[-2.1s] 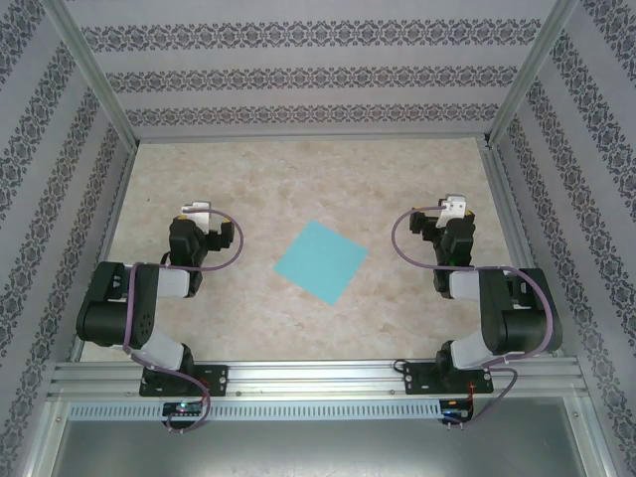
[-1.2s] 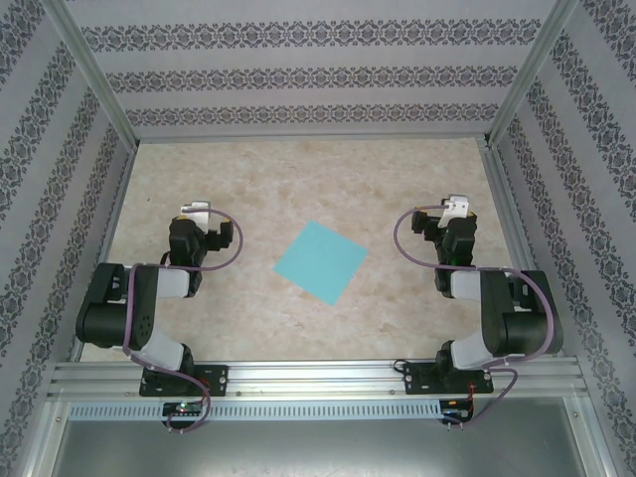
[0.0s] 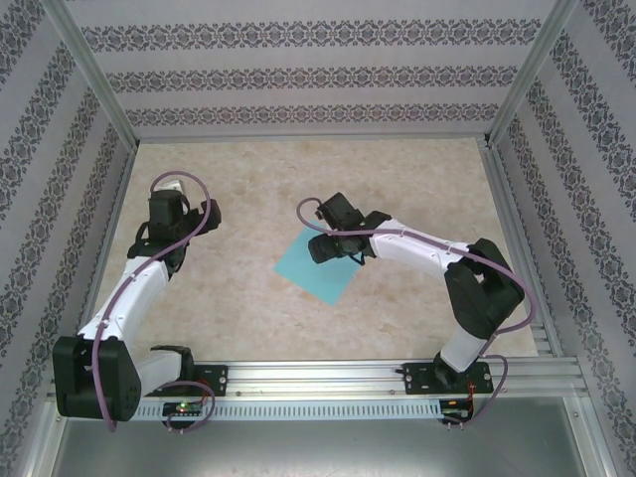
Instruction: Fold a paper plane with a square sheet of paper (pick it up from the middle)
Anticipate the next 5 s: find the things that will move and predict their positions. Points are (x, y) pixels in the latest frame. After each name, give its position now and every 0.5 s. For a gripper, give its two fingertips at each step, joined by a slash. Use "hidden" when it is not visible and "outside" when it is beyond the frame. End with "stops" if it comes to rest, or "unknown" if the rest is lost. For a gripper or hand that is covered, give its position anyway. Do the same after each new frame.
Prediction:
turquoise paper sheet: (321, 261) (321, 261) (320, 260) (316, 251) (311, 229) (311, 229) (311, 229) (312, 229) (322, 238) (328, 244) (328, 244)
robot's left gripper: (175, 219)/(210, 208) (179, 220)/(213, 209) (184, 226)/(217, 216) (197, 234)/(227, 221) (212, 244)/(238, 228) (219, 248)/(245, 231) (220, 251)/(246, 234) stops
robot's right gripper: (317, 252)/(341, 243) (319, 284)/(330, 281) (315, 290)/(325, 288) (303, 280)/(313, 279) (287, 241)/(296, 242) (303, 217)/(328, 217) (296, 233)/(327, 227) (298, 233)/(324, 228) (311, 244)/(335, 239) (316, 246)/(348, 240) (315, 249)/(346, 243)

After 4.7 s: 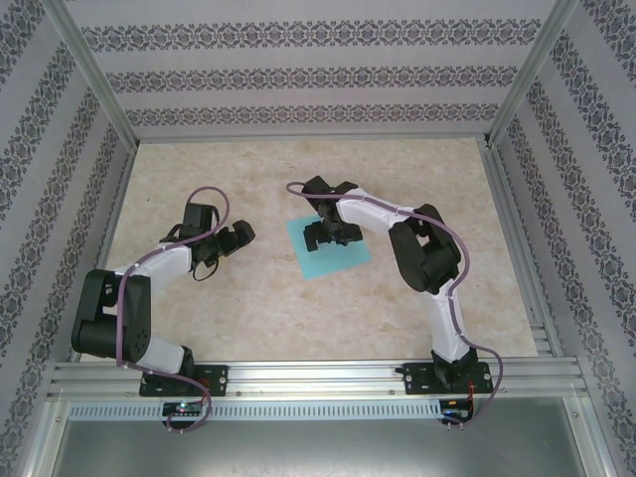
turquoise paper sheet: (328, 244) (329, 244) (329, 244) (330, 244) (332, 244) (333, 243) (316, 240) (310, 241) (320, 248) stops
robot's left gripper: (224, 253)/(249, 236) (225, 252)/(250, 235) (226, 252)/(251, 235) (227, 249)/(252, 233) (227, 249)/(253, 233) (228, 249)/(253, 233) (241, 253)/(263, 238) (257, 257)/(278, 244) (265, 257)/(285, 244) (276, 251)/(292, 241) (287, 243)/(294, 238)
robot's right gripper: (316, 248)/(347, 241) (317, 249)/(344, 244) (318, 249)/(343, 244) (315, 243)/(346, 236) (314, 246)/(343, 239) (320, 245)/(340, 241) (297, 240)/(305, 242) (308, 247)/(320, 250) (318, 249)/(334, 251) (319, 251)/(335, 252) (317, 254)/(336, 253)

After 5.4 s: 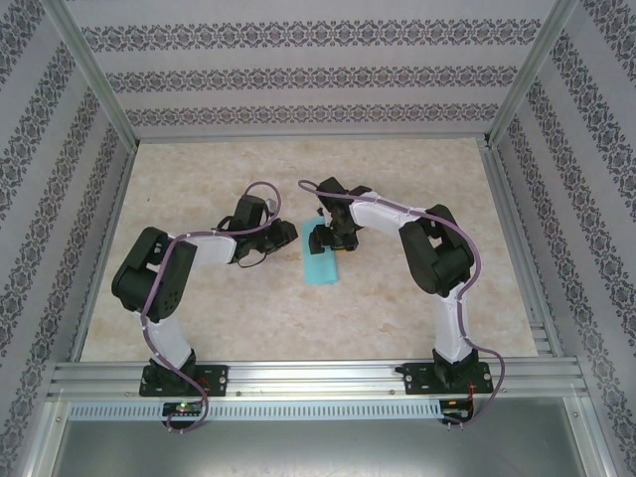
robot's left gripper: (292, 238)/(297, 235) (296, 240)/(299, 238) (298, 239)/(300, 238) (298, 238)/(300, 237) (301, 238)/(303, 236) (302, 239)/(304, 238) (305, 238)/(307, 237) (306, 242)/(307, 242) stops
robot's right gripper: (318, 255)/(338, 254) (318, 256)/(338, 255) (318, 256)/(338, 255) (319, 256)/(338, 255) (318, 256)/(338, 255) (318, 256)/(338, 255) (318, 256)/(338, 255) (318, 256)/(338, 256) (318, 256)/(338, 255) (326, 247)/(348, 250) (318, 233)/(318, 233)

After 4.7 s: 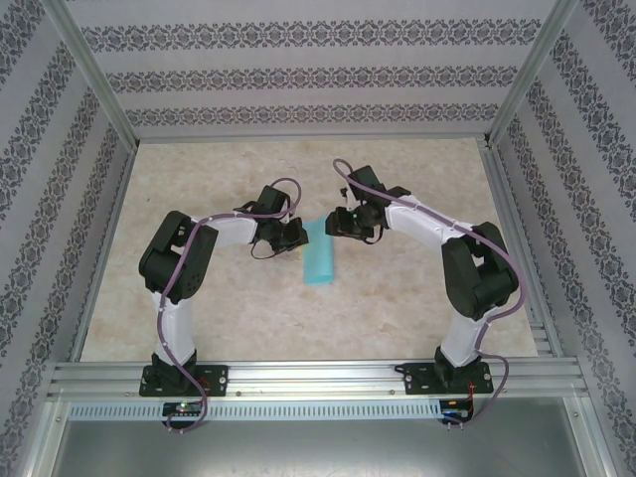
robot's right gripper: (328, 233)/(341, 235) (316, 238)/(316, 238) (322, 245)/(322, 245) (331, 246)/(331, 246) (320, 228)/(320, 228) (338, 226)/(338, 226) (318, 226)/(318, 226) (333, 219)/(333, 219) (319, 235)/(319, 235) (326, 258)/(326, 258) (336, 271)/(336, 271)

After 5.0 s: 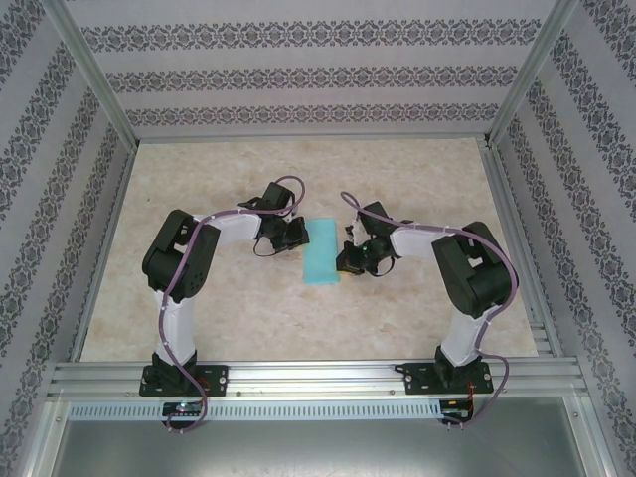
robot's left gripper: (304, 246)/(304, 246) (304, 246)/(304, 246) (304, 246)/(304, 246) (304, 247)/(304, 246) (304, 246)/(304, 246) (304, 247)/(304, 246) (304, 246)/(304, 246) (304, 246)/(304, 246) (307, 240)/(308, 240) (309, 223)/(315, 223) (290, 234)/(301, 231)
robot's right gripper: (336, 272)/(336, 272) (319, 256)/(319, 256) (329, 274)/(329, 274) (337, 273)/(337, 273) (319, 243)/(319, 243) (331, 264)/(331, 264) (317, 253)/(317, 253) (328, 275)/(328, 275) (340, 260)/(340, 260) (331, 230)/(331, 230) (334, 228)/(334, 228)

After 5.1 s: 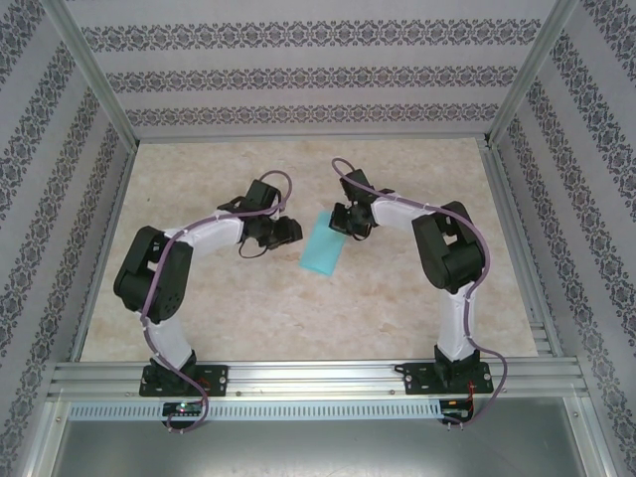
turquoise paper sheet: (325, 243) (329, 246) (333, 248) (337, 249) (337, 249) (338, 249) (336, 254) stops
robot's left gripper: (289, 242)/(299, 238) (312, 273)/(318, 271) (326, 281)/(329, 280) (317, 278)/(319, 278) (310, 274)/(312, 273) (313, 272)/(316, 271) (313, 272)/(317, 270) (315, 274)/(317, 273) (318, 273)/(319, 272) (322, 276)/(323, 276) (323, 275)/(324, 275)
robot's right gripper: (336, 229)/(336, 229) (343, 245)/(347, 247) (352, 243)/(354, 244) (351, 244)/(353, 245) (349, 237)/(354, 239) (354, 236)/(366, 239) (351, 247)/(363, 252) (345, 252)/(350, 253) (330, 263)/(330, 263) (329, 265)/(330, 266) (332, 269)/(333, 270)

